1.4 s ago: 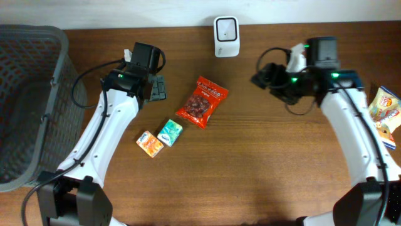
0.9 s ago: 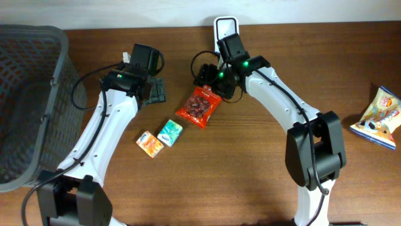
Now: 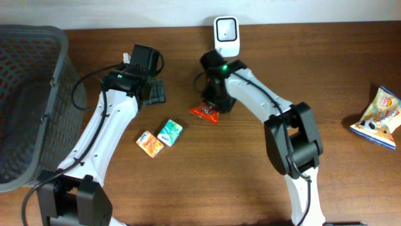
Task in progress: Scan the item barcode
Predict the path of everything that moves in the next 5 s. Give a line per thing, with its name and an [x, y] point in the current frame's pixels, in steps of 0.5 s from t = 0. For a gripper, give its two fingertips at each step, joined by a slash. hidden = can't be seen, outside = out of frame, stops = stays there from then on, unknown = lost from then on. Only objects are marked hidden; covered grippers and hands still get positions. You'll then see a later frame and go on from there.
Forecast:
red snack bag: [212, 100] [224, 70] [236, 39] [282, 46] [380, 110] [371, 102] [367, 99] stops
robot's left gripper: [122, 97]/[154, 93] [122, 97]/[154, 92] [122, 96]/[154, 91] [122, 95]/[154, 90] [125, 96]/[157, 91] [128, 96]/[160, 92] [144, 116]/[174, 112] [163, 129]/[180, 128] [168, 136]/[175, 135] [167, 140]/[182, 142] [173, 136]/[173, 136]
robot's right gripper: [211, 104]/[219, 109] [222, 38]/[224, 38] [239, 16]/[240, 17] [331, 24]/[332, 24] [388, 106]/[389, 107] [389, 82]/outside [380, 81]/outside stops

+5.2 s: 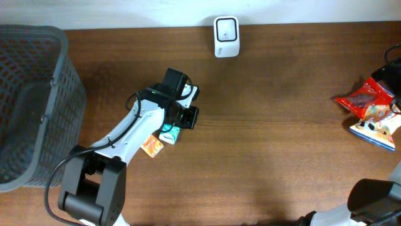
teal tissue pack: [170, 132] [182, 132] [193, 131] hidden hidden hidden hidden [200, 127] stops
robot's left gripper: [191, 121]/[191, 121] [151, 124]/[151, 124] [197, 121]/[197, 121] [191, 111]/[205, 112] [197, 131]/[208, 136] [197, 129]/[208, 138] [200, 128]/[206, 135] [222, 119]/[225, 121] [184, 123]/[195, 126] [193, 125]/[197, 127] [186, 117]/[199, 122]

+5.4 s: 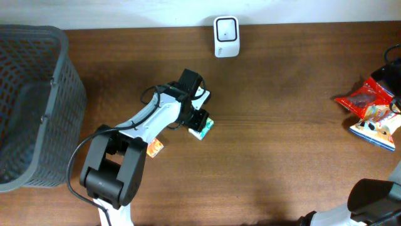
teal tissue pack: [202, 127] hidden hidden hidden [177, 88] [156, 93] [157, 93] [157, 94] [162, 92] [167, 90] [180, 88]
robot's left gripper: [190, 120]/[204, 126] [194, 114]/[194, 114] [164, 95]/[165, 95] [206, 116]/[209, 119] [189, 87]/[190, 87] [187, 99]/[199, 106] [165, 90]/[173, 85] [149, 102]/[170, 84] [156, 102]/[161, 82] [156, 101]/[157, 96] [210, 103]/[214, 102]

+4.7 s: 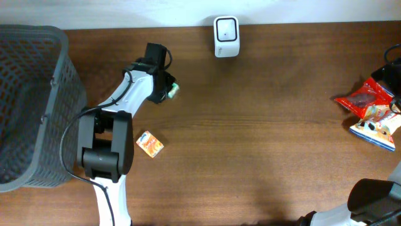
teal tissue pack: [169, 90] [188, 88] [195, 87] [204, 97] [218, 108] stops
robot's left gripper: [167, 92]/[168, 90] [212, 104]/[215, 104] [178, 89]/[190, 82] [195, 93]/[195, 93] [205, 94]/[216, 94] [160, 74]/[191, 75] [138, 68]/[175, 68] [125, 83]/[163, 83] [136, 97]/[170, 97] [136, 97]/[170, 96] [139, 86]/[173, 85]
robot's right gripper: [378, 81]/outside [378, 81]/outside [378, 81]/outside [378, 81]/outside [378, 81]/outside [378, 81]/outside [378, 81]/outside [378, 81]/outside [378, 81]/outside [378, 82]/outside [309, 67]/[335, 84]

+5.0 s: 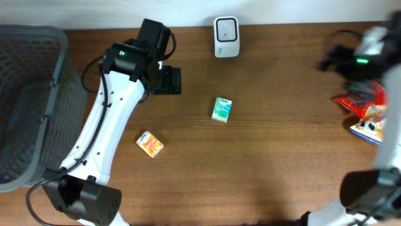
teal tissue pack: [221, 109] [221, 109] [222, 108] [223, 106] [246, 62] hidden hidden hidden [381, 111] stops
orange tissue pack: [150, 144] [150, 144] [150, 144] [150, 144] [150, 144] [150, 144] [150, 144] [150, 144] [150, 144] [150, 144] [157, 138]
robot's left gripper: [139, 86]/[173, 85] [139, 89]/[173, 88] [139, 90]/[173, 89] [139, 90]/[173, 89] [139, 89]/[173, 88] [139, 89]/[173, 88] [139, 89]/[173, 88] [139, 89]/[173, 88] [139, 89]/[173, 89] [140, 131]/[169, 128] [158, 142]/[170, 135]
robot's right gripper: [309, 67]/[335, 84] [230, 97]/[241, 101] [225, 110]/[229, 112] [232, 111]/[232, 111] [251, 65]/[251, 65] [235, 13]/[235, 13] [237, 25]/[237, 25] [375, 54]/[375, 54] [372, 97]/[393, 118] [367, 56]/[382, 86] [353, 52]/[369, 81]

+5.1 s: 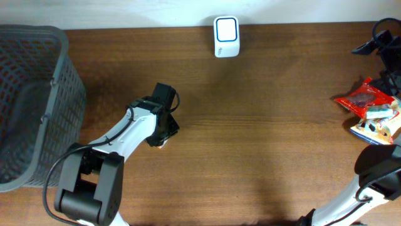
orange tissue pack: [159, 137] [186, 117] [223, 118] [224, 118] [224, 118] [224, 118] [224, 118] [226, 118] [227, 99] [229, 69] [241, 44]
robot's left gripper: [161, 139]/[169, 133] [190, 123]/[190, 123] [194, 97]/[221, 103] [129, 92]/[160, 88] [128, 97]/[160, 93] [128, 97]/[159, 93] [128, 97]/[159, 93] [128, 97]/[159, 92] [127, 97]/[159, 92] stops
robot's right gripper: [353, 52]/[369, 81] [353, 52]/[369, 81] [353, 52]/[369, 81] [303, 65]/[327, 85] [264, 90]/[291, 104] [244, 118]/[259, 127] [228, 119]/[238, 127] [228, 124]/[229, 124] [231, 86]/[231, 86] [233, 72]/[233, 72] [235, 67]/[235, 67]

